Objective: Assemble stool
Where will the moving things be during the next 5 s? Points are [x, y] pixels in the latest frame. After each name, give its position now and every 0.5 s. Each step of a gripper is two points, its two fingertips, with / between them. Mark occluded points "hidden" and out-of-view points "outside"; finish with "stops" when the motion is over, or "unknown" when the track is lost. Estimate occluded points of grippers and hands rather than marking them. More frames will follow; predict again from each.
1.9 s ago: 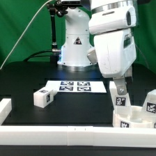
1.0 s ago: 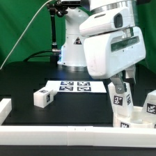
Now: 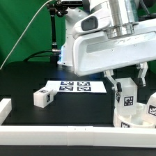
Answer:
white stool leg with tags: [126, 98] [127, 100] [131, 102] [138, 103] [145, 103] [147, 103] [149, 104] [152, 105] stops
white stool leg with tags: [152, 109] [151, 106] [151, 105] [152, 103] [150, 101] [148, 101] [145, 100] stops
round white stool seat: [136, 118] [136, 120] [136, 121] stops
gripper: [121, 91]/[137, 88] [114, 90]/[130, 86] [119, 91]/[133, 87] [123, 93]/[134, 89] [132, 93]/[145, 89] [136, 93]/[149, 89] [132, 93]/[152, 88] [127, 86]/[154, 79] [128, 85]/outside [135, 83]/outside [147, 81]/outside

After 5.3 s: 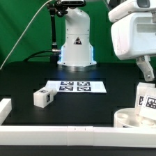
gripper: [153, 79]/outside outside outside outside/[146, 79] outside/[139, 80] outside/[147, 93] outside/[146, 93] outside/[145, 94] outside/[138, 85] outside/[137, 87] [148, 77]/[122, 80]

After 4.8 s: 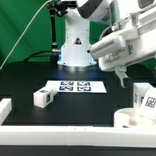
white stool leg with tags: [151, 105] [151, 105] [151, 105] [151, 105] [151, 105] [151, 105] [152, 104] [153, 105] [151, 107] [149, 104] [148, 104]
white stool leg with tags: [142, 100] [142, 100] [142, 100] [142, 100] [142, 100] [142, 100] [142, 99] [142, 98] [138, 95] [136, 95] [140, 94]
round white stool seat: [137, 122] [137, 122] [137, 122] [137, 122] [137, 122] [137, 122] [136, 121] [136, 119] [134, 118] [134, 117] [134, 116]
gripper: outside/[129, 86] [147, 79]/[120, 78] outside/[145, 86] outside/[144, 88] outside/[145, 92] outside/[149, 92] outside/[154, 91] outside [154, 94]/outside [147, 93]/outside [141, 93]/[155, 91]

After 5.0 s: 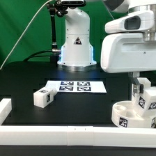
white stool leg with tags: [148, 104] [151, 104] [153, 105] [152, 105] [147, 105] [149, 105] [152, 104] [147, 105] stops
white stool leg with tags: [140, 94] [133, 98] [127, 101] [128, 100] [129, 99] [133, 99] [134, 98] [132, 97] stops
round white stool seat: [134, 116] [135, 119] [137, 121] [137, 121] [136, 121] [136, 121] [136, 120] stops
gripper: [141, 93]/[155, 91] [142, 92]/outside [146, 93]/outside [145, 93]/outside [144, 93]/outside [149, 93]/outside outside [155, 93]/[153, 97] [155, 80]/[154, 85] [154, 77]/outside [145, 77]/outside

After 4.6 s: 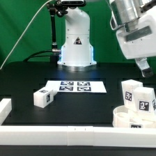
white stool leg with tags: [146, 106] [146, 106] [146, 106] [146, 106] [146, 106] [146, 106] [146, 106] [146, 106] [146, 105] [148, 105] [151, 106]
gripper: [151, 77]/outside [144, 77]/outside [140, 79]/outside [142, 81]/outside [144, 83]/outside [147, 86]/outside [142, 99]/outside [146, 98]/[155, 93] [144, 98]/[154, 94] [141, 98]/outside [142, 97]/outside

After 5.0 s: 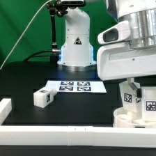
white stool leg with tags: [151, 106] [151, 107] [151, 108] [153, 109] [153, 110] [151, 109] [147, 107] stops
white stool leg with tags: [131, 98] [132, 99] [133, 99] [133, 99] [133, 97] [132, 96] [128, 97] stops
round white stool seat: [136, 121] [136, 121] [137, 121] [137, 121] [137, 120] [134, 118] [132, 118] stops
gripper: [142, 97]/outside [143, 95]/outside [147, 97]/[155, 98] [152, 95]/[155, 98] outside/[155, 98] outside/[154, 99] outside/[150, 93] [141, 70]/[143, 75] [141, 71]/[144, 76] [110, 76]/[119, 80] [91, 78]/[102, 80]

